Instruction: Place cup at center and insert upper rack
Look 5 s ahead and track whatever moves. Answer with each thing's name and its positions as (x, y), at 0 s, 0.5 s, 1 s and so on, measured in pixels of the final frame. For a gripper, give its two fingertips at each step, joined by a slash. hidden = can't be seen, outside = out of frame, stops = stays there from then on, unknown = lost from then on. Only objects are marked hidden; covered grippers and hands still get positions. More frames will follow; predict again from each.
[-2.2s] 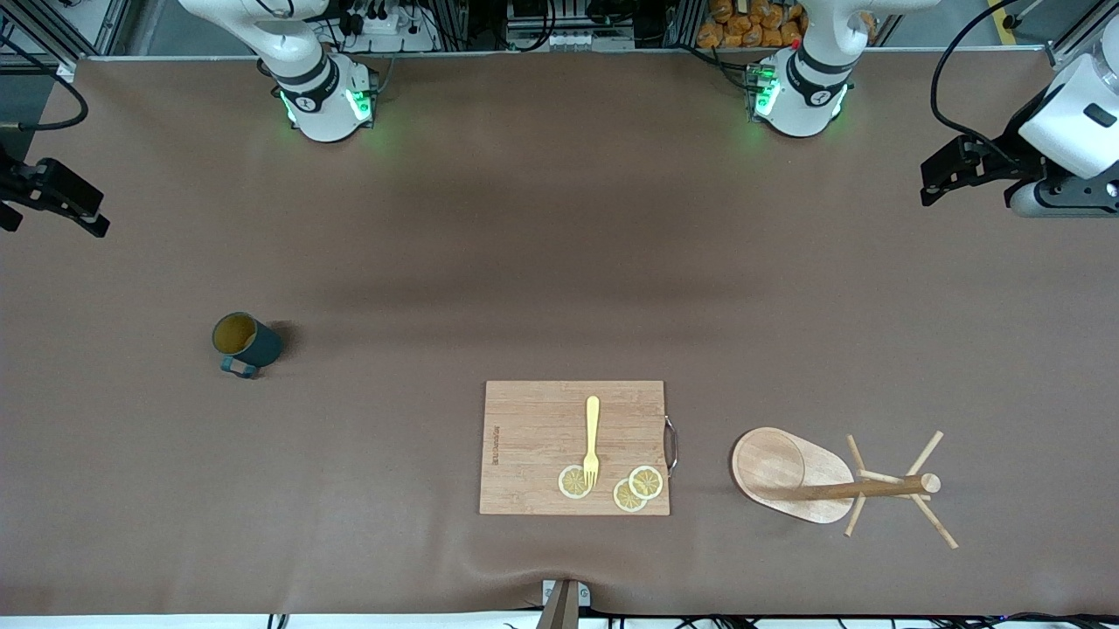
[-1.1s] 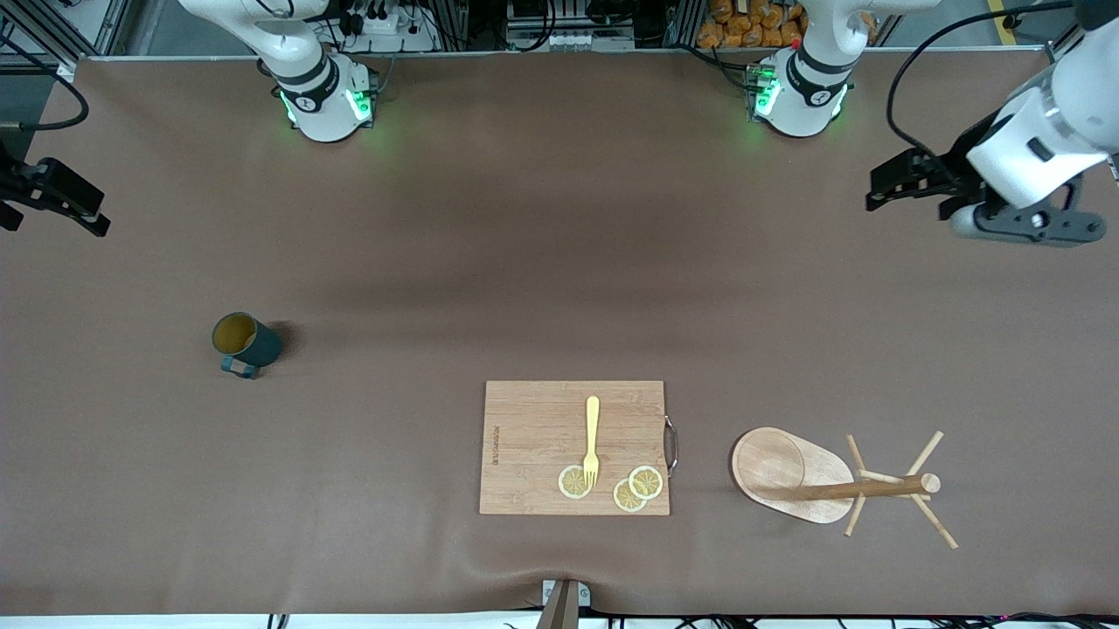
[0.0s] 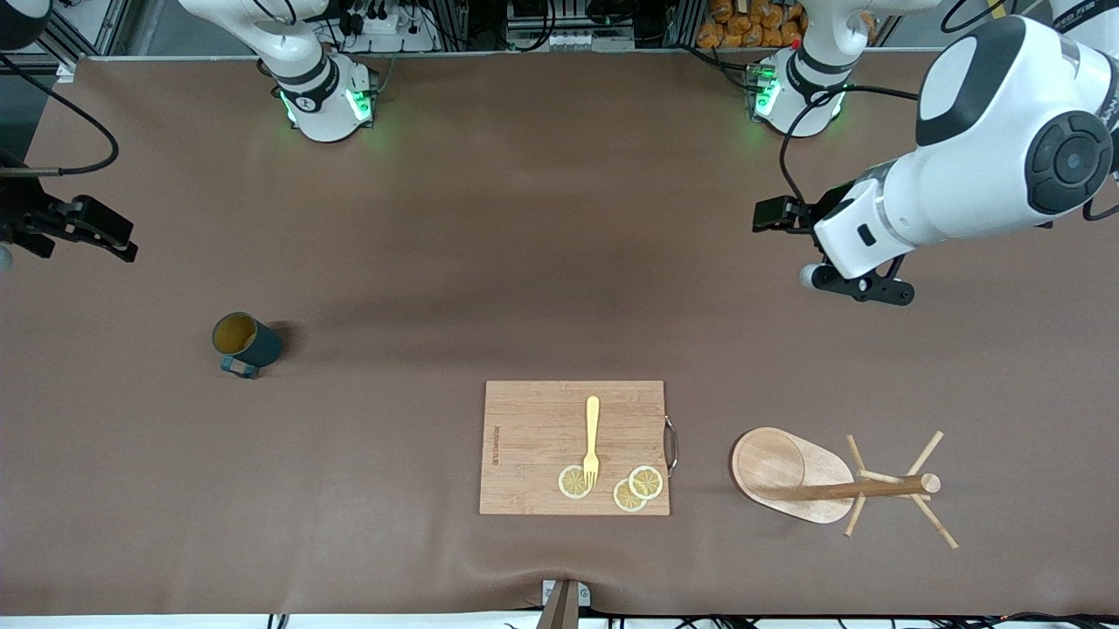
dark teal mug: (247, 342) (247, 342) (247, 342) (247, 342) (247, 342) (247, 342) (247, 342) (253, 337) (266, 328) (316, 315) (406, 298)
robot's left gripper: (756, 226)/(813, 239) (716, 264)/(773, 268) (672, 280)/(728, 278) (634, 298)/(687, 288) (612, 318)/(660, 297) (595, 333)/(639, 305) (588, 330)/(633, 303) (598, 336)/(645, 311) (609, 342)/(660, 322) (624, 317)/(680, 305) (670, 268)/(730, 264)
robot's right gripper: (53, 251)/(130, 255) (100, 301)/(169, 304) (132, 309)/(195, 312) (192, 319)/(245, 322) (230, 320)/(272, 322) (244, 323)/(276, 325) (254, 328)/(277, 330) (263, 330)/(271, 331) (269, 325)/(271, 325) (326, 309)/(329, 309) (422, 283)/(424, 284)

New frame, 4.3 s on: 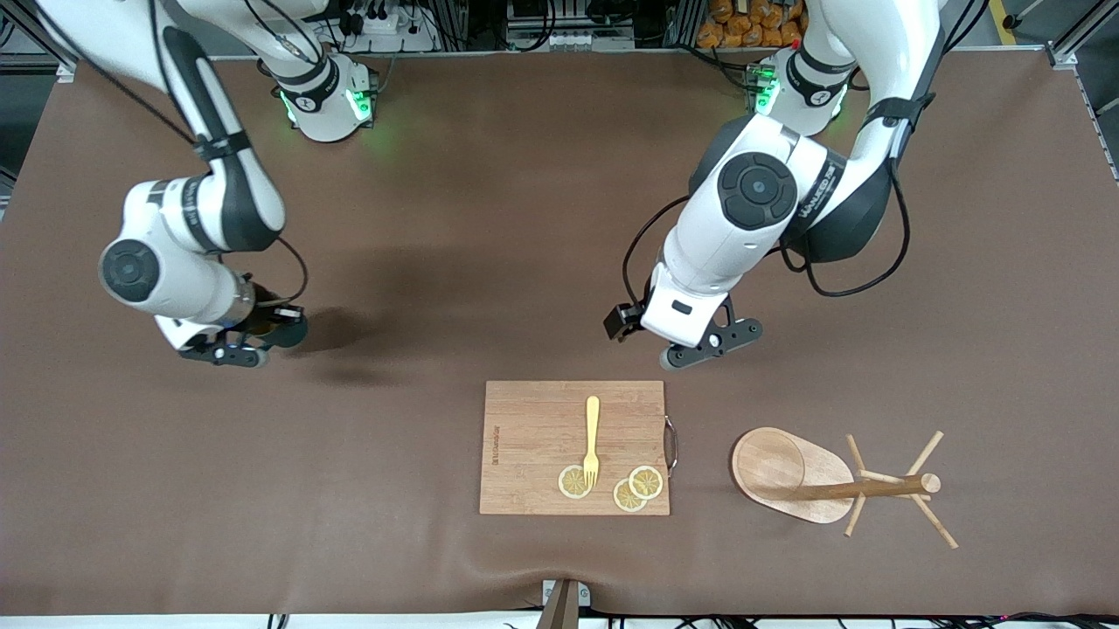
dark teal mug: (273, 323) (362, 307) (451, 290) (537, 274) (568, 267) (586, 264) stops
robot's left gripper: (619, 336)/(672, 318) (642, 291)/(701, 284) (703, 250)/(763, 250) (710, 245)/(770, 248) (710, 244)/(770, 248) (710, 243)/(770, 247) (710, 243)/(770, 247) (706, 238)/(764, 242) (707, 236)/(765, 240) (695, 243)/(753, 245) (654, 228)/(711, 230)
robot's right gripper: (286, 319)/(289, 319) (375, 296)/(377, 297) (468, 274)/(470, 276) (550, 278)/(552, 279) (587, 271)/(589, 273) (595, 270)/(597, 272) (598, 274)/(599, 275) (596, 269)/(605, 280) (587, 267)/(601, 286) (559, 267)/(580, 300) (487, 262)/(522, 303)

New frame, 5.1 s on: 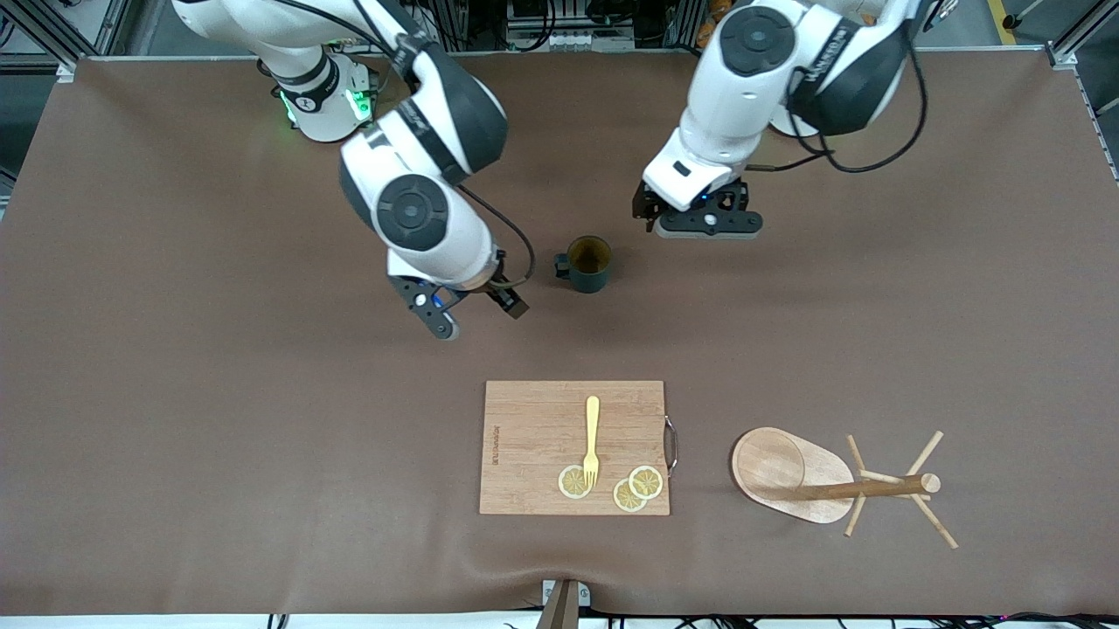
dark teal mug: (586, 264) (586, 264) (586, 264) (586, 264) (586, 264) (586, 264) (589, 267) (592, 270) (584, 278) (575, 283) (566, 290)
robot's left gripper: (651, 228)/(708, 229) (585, 219)/(637, 211) (527, 181)/(575, 173) (518, 210)/(562, 200) (517, 234)/(560, 227) (521, 256)/(563, 250) (524, 267)/(566, 260) (522, 280)/(565, 273) (534, 291)/(563, 285) (546, 294)/(549, 294) (532, 303)/(535, 303)
robot's right gripper: (479, 261)/(515, 302) (375, 275)/(422, 306) (275, 291)/(325, 316) (186, 309)/(238, 320) (156, 260)/(214, 266) (106, 261)/(174, 267) (81, 240)/(151, 246) (85, 225)/(157, 228) (71, 219)/(146, 222) (69, 219)/(144, 223) (51, 218)/(129, 225)

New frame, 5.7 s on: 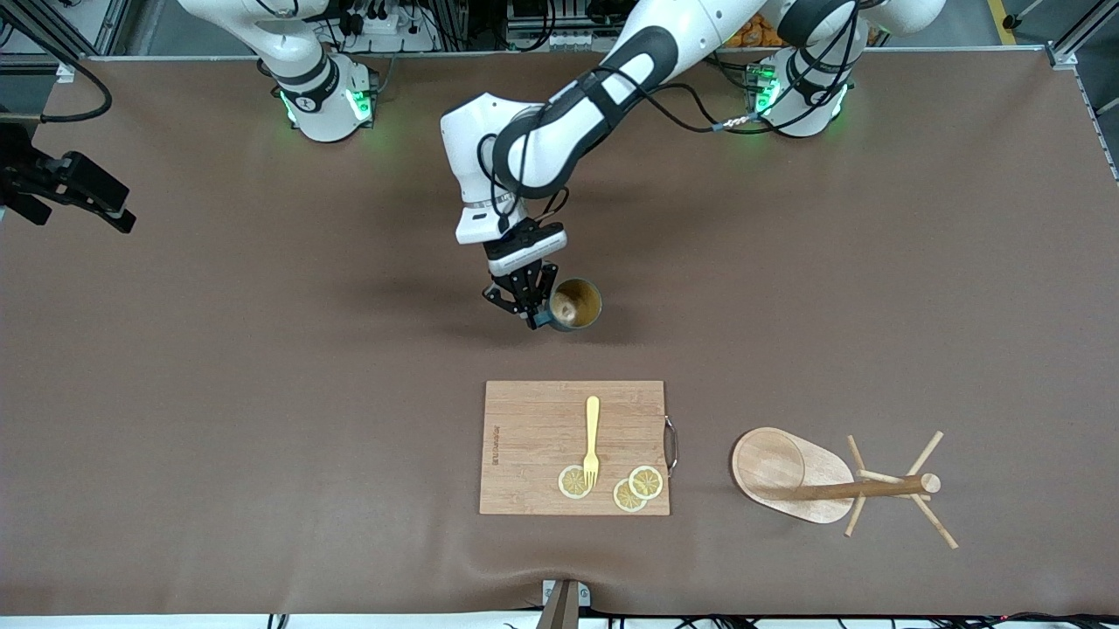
dark teal mug: (572, 306) (605, 321) (633, 332) (654, 337) (663, 342) (682, 362) (708, 375) (751, 406) (785, 434) (811, 455) (837, 476)
robot's left gripper: (534, 326)/(536, 325) (568, 343)/(570, 341) (580, 344)/(583, 342) (606, 353)/(608, 351) (605, 355)/(607, 353) (644, 387)/(646, 385) (676, 406)/(677, 403) (740, 452)/(740, 448) (790, 487)/(789, 484) (824, 522)/(823, 519) (849, 523)/(847, 520)

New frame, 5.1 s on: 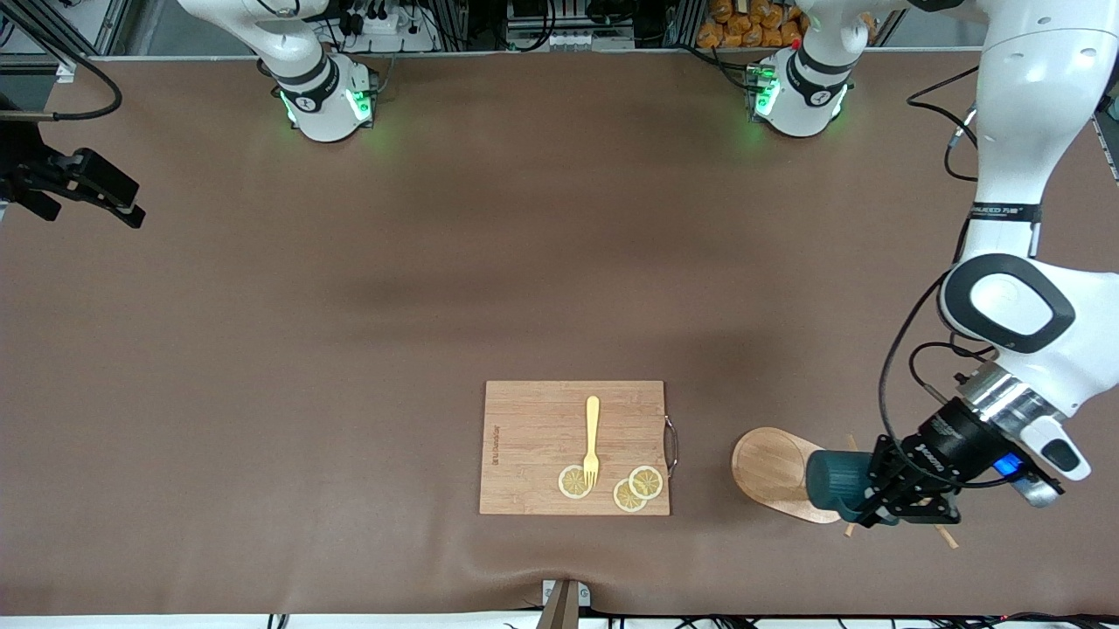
robot's left gripper: (861, 524)/(859, 521) (874, 524)/(872, 521) (889, 539)/(863, 506) (916, 548)/(869, 492) (914, 521)/(881, 470) (891, 447)/(898, 405) (898, 370)/(932, 334) (912, 285)/(973, 268) (911, 228)/(983, 226) (914, 218)/(990, 219) (908, 215)/(984, 217)

